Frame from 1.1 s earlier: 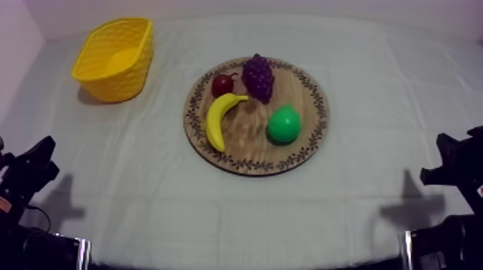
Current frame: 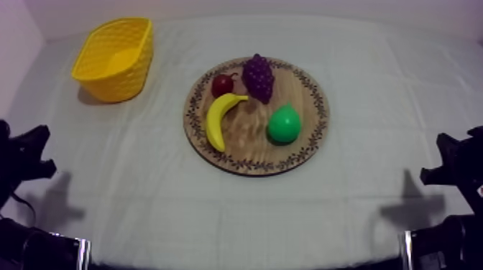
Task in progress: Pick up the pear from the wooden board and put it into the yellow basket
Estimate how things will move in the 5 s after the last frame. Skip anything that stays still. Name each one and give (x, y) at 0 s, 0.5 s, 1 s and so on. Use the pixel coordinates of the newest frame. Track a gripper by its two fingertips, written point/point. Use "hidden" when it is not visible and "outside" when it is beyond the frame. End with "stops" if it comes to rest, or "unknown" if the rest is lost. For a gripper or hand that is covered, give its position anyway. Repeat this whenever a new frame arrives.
green toy pear: (285, 124) (285, 124) (285, 124) (285, 124) (285, 124) (285, 124) (285, 124) (285, 124) (281, 124) (262, 108) (185, 28)
robot's left gripper: (48, 133)/(49, 133) (51, 68)/(51, 68) (125, 57)/(125, 57) (215, 138)/(215, 138) (200, 141)/(262, 169) (201, 136)/(261, 153) (234, 119)/(288, 135) (253, 113)/(297, 128) (257, 119)/(291, 130) (259, 111)/(288, 124) (178, 39)/(210, 45)

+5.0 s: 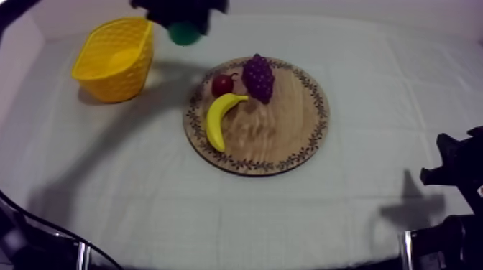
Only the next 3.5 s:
green toy pear: (185, 28) (114, 29) (117, 51) (117, 64) stops
robot's left gripper: (178, 39)/(210, 45) (107, 37)/(134, 37) (109, 57)/(133, 56) (103, 63)/(131, 60) (110, 47)/(113, 47) (61, 94)/(61, 94) (55, 153)/(55, 153) (58, 143)/(58, 143)

